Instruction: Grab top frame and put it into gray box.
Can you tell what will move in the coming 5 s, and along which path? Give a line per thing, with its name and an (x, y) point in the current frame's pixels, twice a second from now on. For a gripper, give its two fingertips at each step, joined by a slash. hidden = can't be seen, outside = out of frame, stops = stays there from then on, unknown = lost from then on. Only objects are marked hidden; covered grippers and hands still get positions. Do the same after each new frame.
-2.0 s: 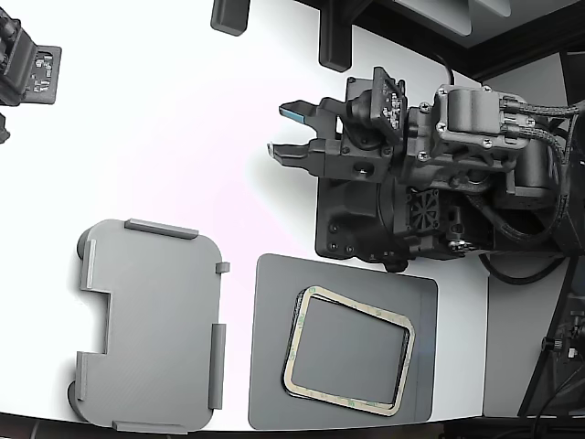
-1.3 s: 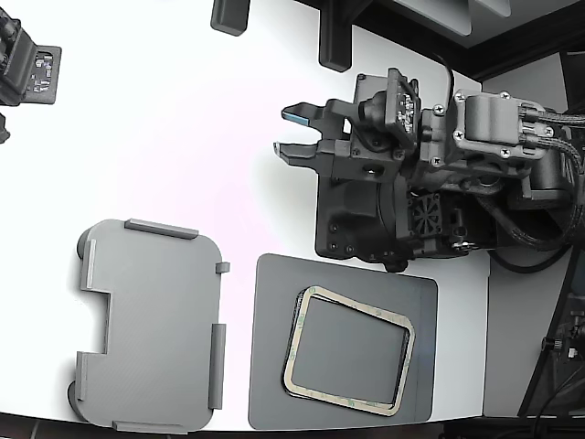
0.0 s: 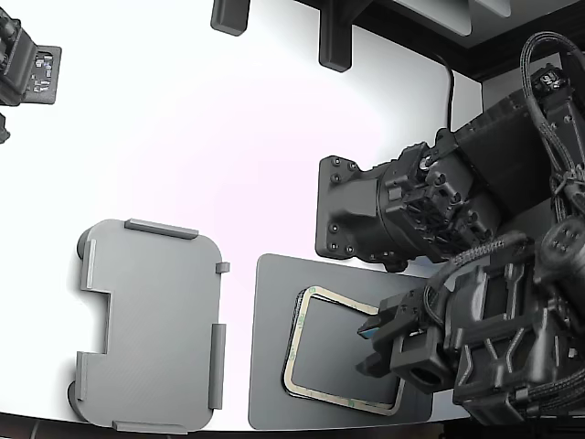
beige rectangular frame: (350, 351) (350, 351) (350, 351) (350, 351) (350, 351) (350, 351) (350, 351) (350, 351) (350, 350) (357, 353) (375, 366)
black robot gripper: (357, 332)/(356, 368) (368, 360)/(366, 396) (377, 382)/(373, 418) (379, 391)/(374, 425) (376, 394)/(371, 424) (373, 397)/(367, 423) (370, 400)/(366, 421) (368, 401)/(365, 419) (366, 401)/(363, 417) (371, 406)/(369, 418) (386, 423)/(385, 431)

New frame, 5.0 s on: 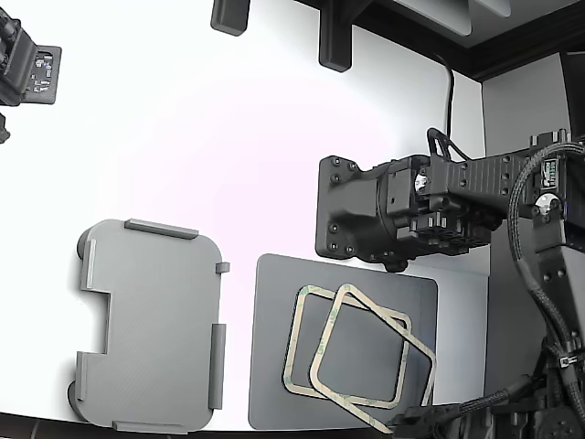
beige rectangular frame: (375, 366) (332, 375) (247, 397) (139, 325) (146, 327) (153, 328) (155, 328) stops
black robot gripper: (386, 423)/(385, 431) (319, 414)/(317, 420) (246, 298)/(243, 316) (193, 272)/(192, 279) (199, 277)/(198, 284) (205, 282)/(204, 289) stops

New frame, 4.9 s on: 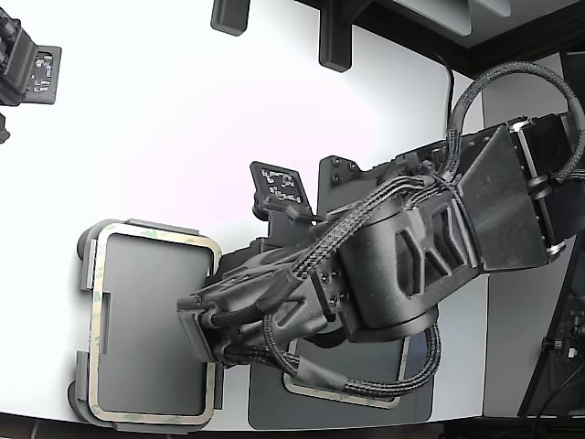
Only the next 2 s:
black robot gripper: (206, 280)/(205, 287) (205, 277)/(205, 292) (197, 277)/(198, 292) (212, 197)/(198, 217) (224, 133)/(197, 157)

